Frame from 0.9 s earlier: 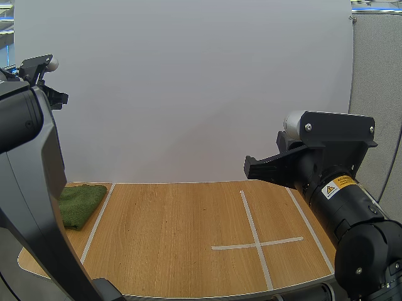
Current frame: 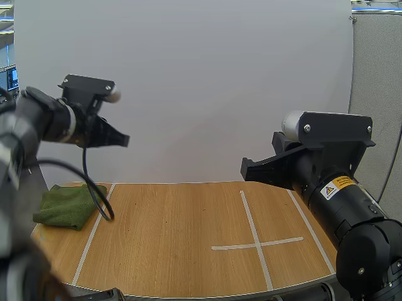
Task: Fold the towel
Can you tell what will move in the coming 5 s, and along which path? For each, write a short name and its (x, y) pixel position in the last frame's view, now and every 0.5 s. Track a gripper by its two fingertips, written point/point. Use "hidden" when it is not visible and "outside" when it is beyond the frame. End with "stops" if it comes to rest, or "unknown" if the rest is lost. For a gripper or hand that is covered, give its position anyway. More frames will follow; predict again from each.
robot's left gripper: (112, 138)/(112, 138) (132, 152)/(132, 152) (112, 148)/(112, 148) (97, 181)/(97, 181) (105, 210)/(105, 210) (109, 222)/(109, 222) stops
robot's right gripper: (274, 141)/(274, 141) (274, 141)/(274, 141) (274, 141)/(274, 141) (271, 141)/(271, 141) (272, 141)/(272, 141) (272, 141)/(272, 141) (272, 141)/(272, 141) (270, 145)/(270, 145) (267, 187)/(267, 187) (270, 222)/(270, 222) (270, 232)/(270, 232)

